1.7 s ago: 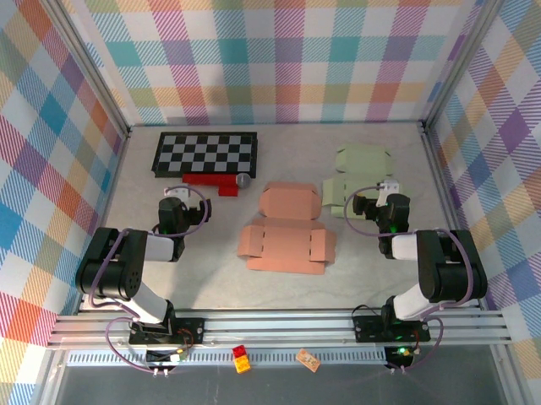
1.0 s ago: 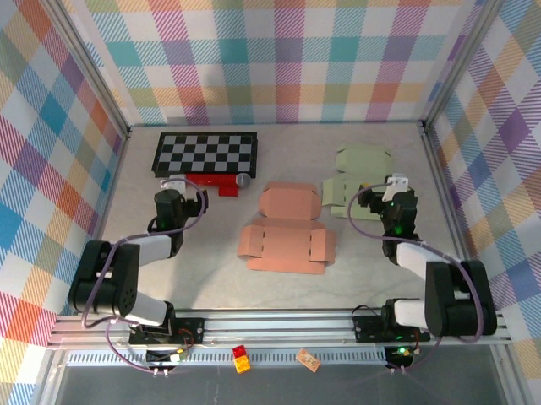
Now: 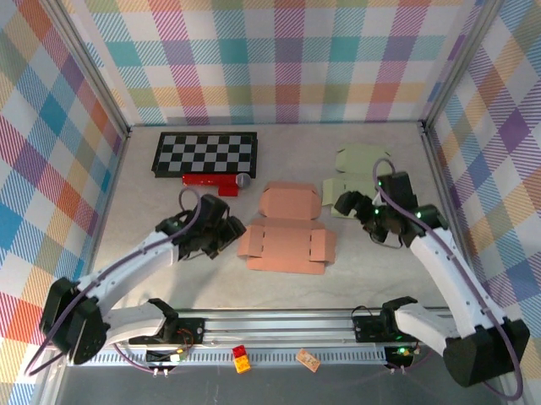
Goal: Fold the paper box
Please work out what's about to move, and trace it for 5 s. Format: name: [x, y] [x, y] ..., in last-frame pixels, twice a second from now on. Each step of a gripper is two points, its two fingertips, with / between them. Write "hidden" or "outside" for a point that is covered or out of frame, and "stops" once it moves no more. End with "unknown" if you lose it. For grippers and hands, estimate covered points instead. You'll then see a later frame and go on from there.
pink paper box: [287, 231] [287, 231] [287, 231] [288, 231] [289, 228] [293, 219] [294, 213] [292, 211] [290, 210] [285, 205] [279, 197]
robot's left gripper: [223, 245]/[239, 231] [241, 256]/[249, 241] [246, 259]/[250, 246] [247, 257]/[250, 247] [250, 249]/[250, 249] [256, 232]/[256, 232] [260, 226]/[260, 226] [256, 225]/[256, 225] [254, 228]/[254, 228] [255, 227]/[255, 227] [254, 235]/[257, 215]
robot's right gripper: [340, 207]/[363, 225] [328, 233]/[343, 254] [326, 234]/[338, 255] [325, 233]/[337, 255] [326, 233]/[337, 255] [313, 245]/[322, 266] [297, 237]/[303, 256] [296, 231]/[299, 243] [295, 225]/[296, 233] [300, 225]/[301, 229] [297, 217]/[298, 217]

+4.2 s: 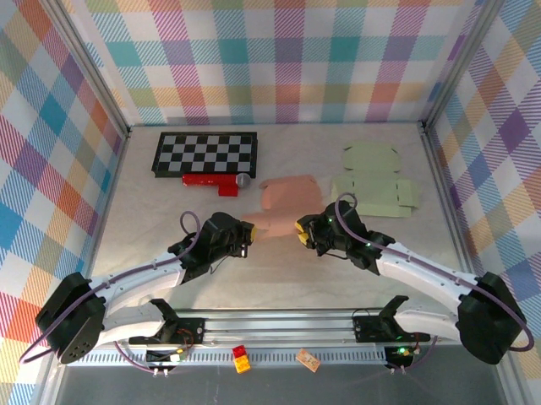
pink paper box: [289, 209] [283, 202] [277, 194] [277, 194] [279, 196] [280, 197] [281, 198] [283, 200] [287, 201] stops
robot's left gripper: [254, 229]/[254, 229] [255, 227]/[255, 227] [246, 225]/[255, 203] [214, 215]/[235, 213] [224, 203]/[250, 211] [227, 201]/[248, 207] [238, 204]/[238, 204] [248, 207]/[249, 207] stops
robot's right gripper: [296, 225]/[298, 232] [301, 227]/[301, 229] [295, 199]/[295, 200] [288, 172]/[289, 173] [291, 172]/[291, 172] [291, 172]/[291, 173] [291, 172]/[291, 173] [287, 162]/[290, 171] [292, 158]/[295, 166] [287, 158]/[290, 166] [286, 163]/[287, 166]

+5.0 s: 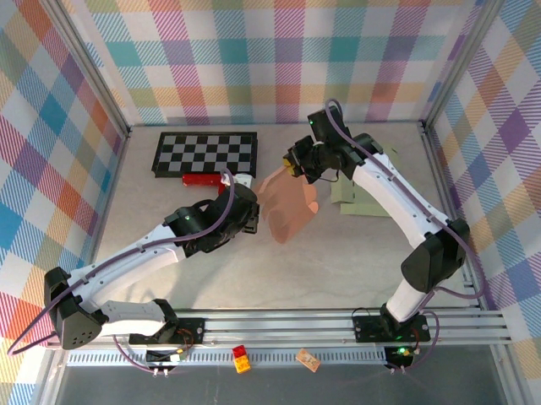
pink paper box: [287, 202] [284, 209] [281, 217] [279, 221] [281, 220] stops
robot's left gripper: [250, 209]/[250, 209] [241, 208]/[255, 210] [201, 213]/[224, 210] [193, 230]/[206, 224] [199, 235]/[208, 230] [205, 237]/[213, 234] [215, 239]/[223, 237] [228, 236]/[238, 235] [236, 237]/[245, 239] [244, 238]/[250, 240] [250, 238]/[253, 240]
robot's right gripper: [286, 163]/[287, 166] [285, 166]/[285, 166] [274, 181]/[275, 182] [265, 185]/[265, 186] [261, 191]/[262, 192] [261, 194]/[261, 194] stops

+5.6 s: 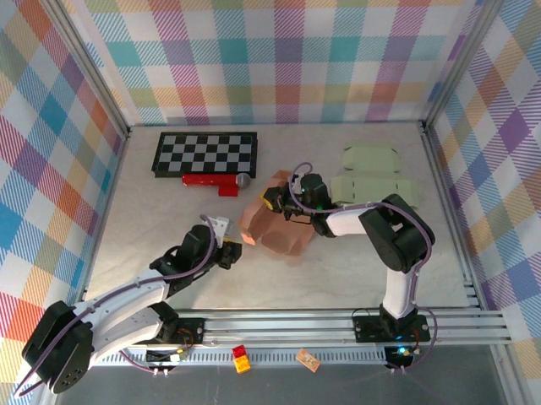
robot's left gripper: [232, 243]/[240, 245] [244, 237]/[252, 242] [250, 232]/[257, 237] [252, 232]/[258, 236] [256, 228]/[262, 232] [252, 226]/[259, 229] [250, 223]/[259, 226] [253, 224]/[261, 227] [253, 223]/[261, 225] stops

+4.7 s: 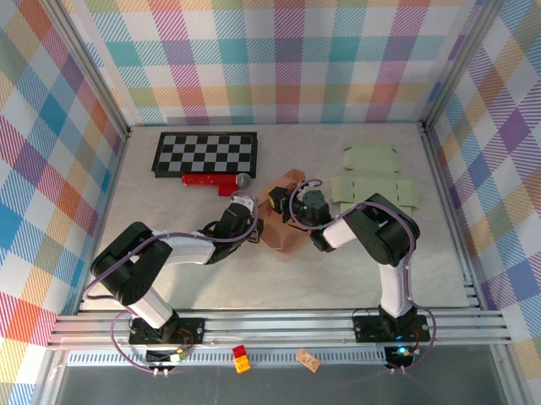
robot's left gripper: [255, 221]/[260, 222] [257, 221]/[264, 223] [254, 218]/[265, 221] [253, 213]/[263, 216] [254, 210]/[263, 213] [258, 209]/[261, 210] [259, 210]/[261, 210] [256, 209]/[266, 212] [256, 205]/[263, 207] [260, 204]/[260, 204] [259, 207]/[260, 208]

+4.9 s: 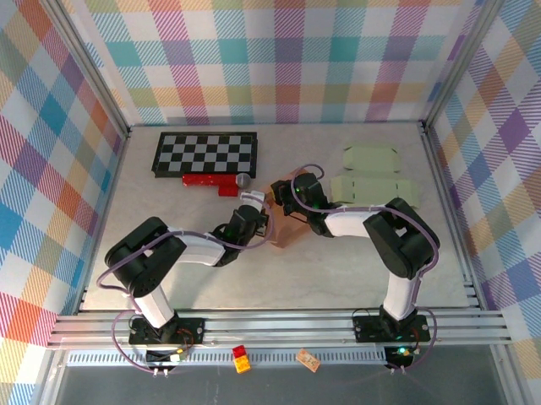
robot's left gripper: [259, 207]/[259, 207] [249, 206]/[263, 210] [247, 200]/[260, 204] [246, 199]/[260, 202] [238, 221]/[255, 225] [231, 216]/[248, 217] [226, 218]/[238, 218] [235, 216]/[248, 216] [243, 216]/[257, 219] [250, 213]/[260, 216] [248, 211]/[260, 214]
robot's right gripper: [270, 188]/[270, 188] [269, 189]/[269, 190] [268, 190]/[268, 190] [262, 188]/[262, 188] [263, 187]/[263, 187] [267, 175]/[268, 176] [265, 184]/[266, 185] stops

